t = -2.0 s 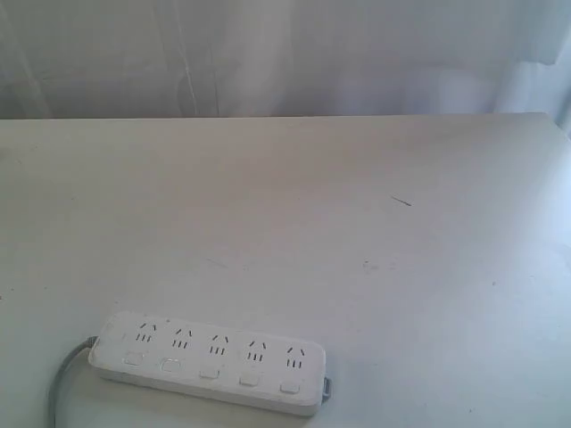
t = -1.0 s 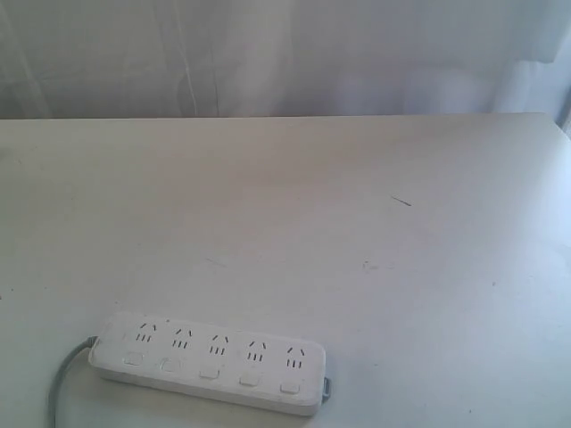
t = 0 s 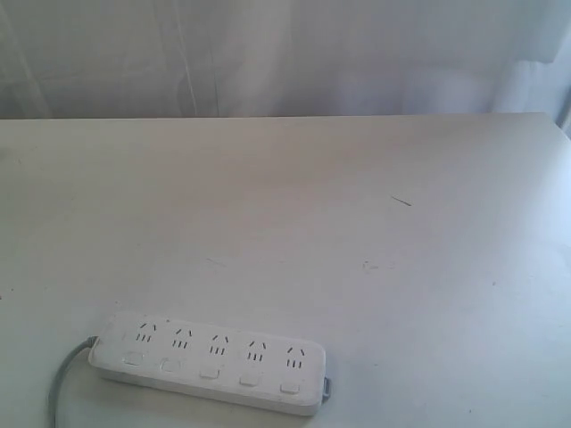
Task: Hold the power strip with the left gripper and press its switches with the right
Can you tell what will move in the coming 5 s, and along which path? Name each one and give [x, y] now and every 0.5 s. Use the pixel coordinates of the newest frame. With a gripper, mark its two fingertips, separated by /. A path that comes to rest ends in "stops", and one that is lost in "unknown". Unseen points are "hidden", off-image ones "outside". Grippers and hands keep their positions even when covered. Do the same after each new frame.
robot's left gripper: outside outside [110, 258]/[112, 265] [143, 278]/[143, 285] [153, 245]/[153, 397] [193, 259]/[178, 377] [196, 225]/[193, 287] [210, 225]/[210, 277] [204, 211]/[205, 313] [203, 212]/[207, 317] [202, 237]/[192, 337]

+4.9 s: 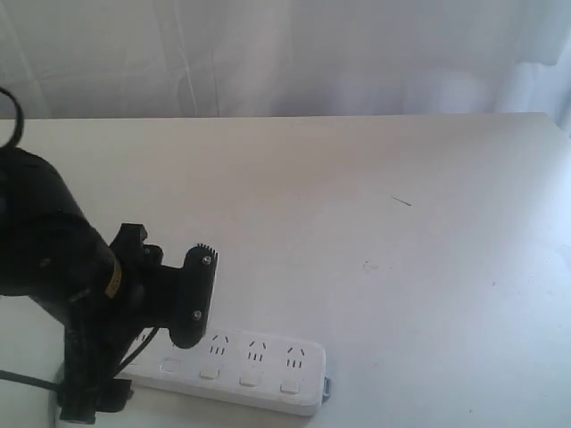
white power strip: [208, 364] [206, 365] [204, 367] [203, 368] [203, 371] [206, 379] [209, 381] [227, 361] [251, 294] [225, 304] [244, 308]
robot's left gripper: [197, 229]/[191, 331] [228, 240]/[209, 333] [237, 257]/[214, 348] [224, 265]/[204, 357] [201, 260]/[193, 347] [205, 273]/[174, 361] [196, 274]/[176, 364] [197, 282]/[186, 354] [232, 198]/[239, 262] [196, 199]/[191, 260] [222, 215]/[214, 273]

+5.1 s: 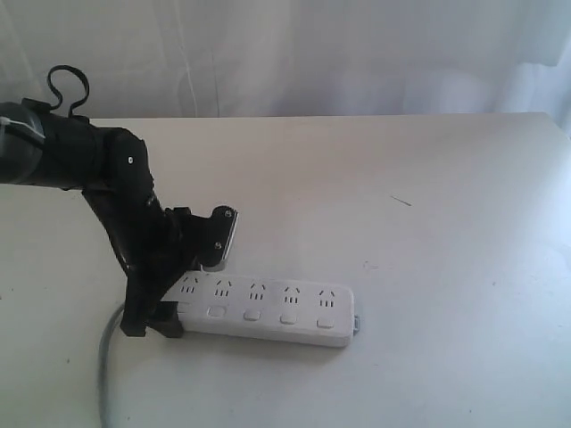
white power strip: [250, 307] [252, 300] [255, 294] [258, 288] [258, 288] [258, 288] [257, 299] [257, 300] [257, 300] [255, 306] [254, 308]
robot's left gripper: [222, 216]/[214, 273] [224, 204]/[226, 260] [224, 206]/[226, 262] [224, 206]/[226, 262] [224, 206]/[226, 262] [224, 206]/[226, 262] [222, 218]/[223, 274] [223, 218]/[223, 274] [223, 218]/[222, 275] [222, 224]/[219, 280] [221, 226]/[217, 283]
robot's right gripper: outside outside outside outside outside outside [483, 102]/[483, 102] [348, 196]/[349, 196] [266, 204]/[266, 204] [272, 217]/[272, 217] [251, 238]/[251, 238]

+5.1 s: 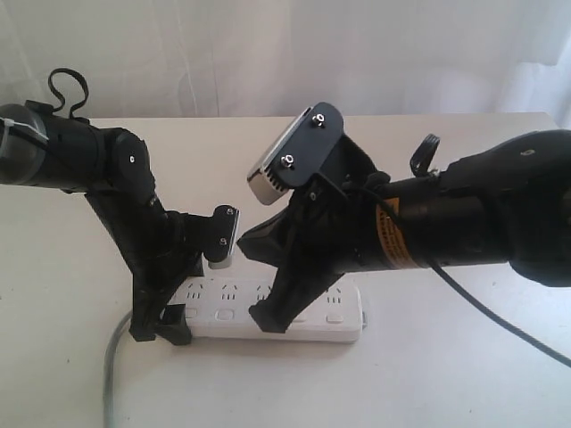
robot's right gripper: [244, 247]/[244, 247] [236, 297]/[236, 297] [234, 312]/[234, 312] [254, 316]/[254, 316] [245, 309]/[245, 309] [248, 307]/[248, 307] [252, 304]/[252, 304] [251, 311]/[251, 311] [254, 319]/[254, 319] stops

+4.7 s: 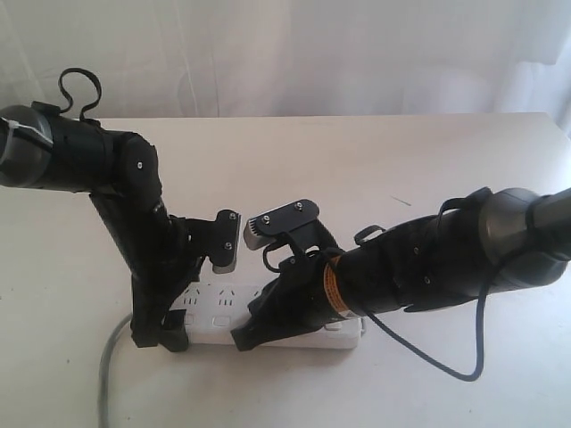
white power strip: [251, 316] [253, 306] [254, 303] [254, 303] [253, 303] [253, 303] [253, 304] [252, 304] [252, 304] [252, 302] [251, 309]
robot's right gripper: [252, 322]/[252, 322] [251, 322]/[251, 322] [256, 317]/[256, 317] [253, 302]/[254, 302] [250, 311]/[250, 311] [255, 307]/[255, 307] [260, 290]/[260, 290] [259, 303]/[259, 303] [257, 316]/[257, 316] [271, 339]/[272, 339] [229, 299]/[229, 298]

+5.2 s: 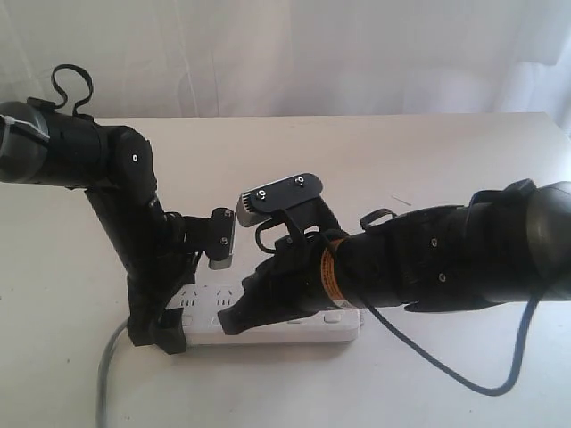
robot's right gripper: [246, 287]/[246, 287] [240, 319]/[240, 319] [240, 319]/[240, 319] [254, 309]/[254, 309] [246, 317]/[246, 317] [254, 320]/[254, 320] [252, 326]/[252, 326] [258, 340]/[258, 340] [267, 328]/[267, 328] [285, 324]/[285, 324] [295, 323]/[295, 323]

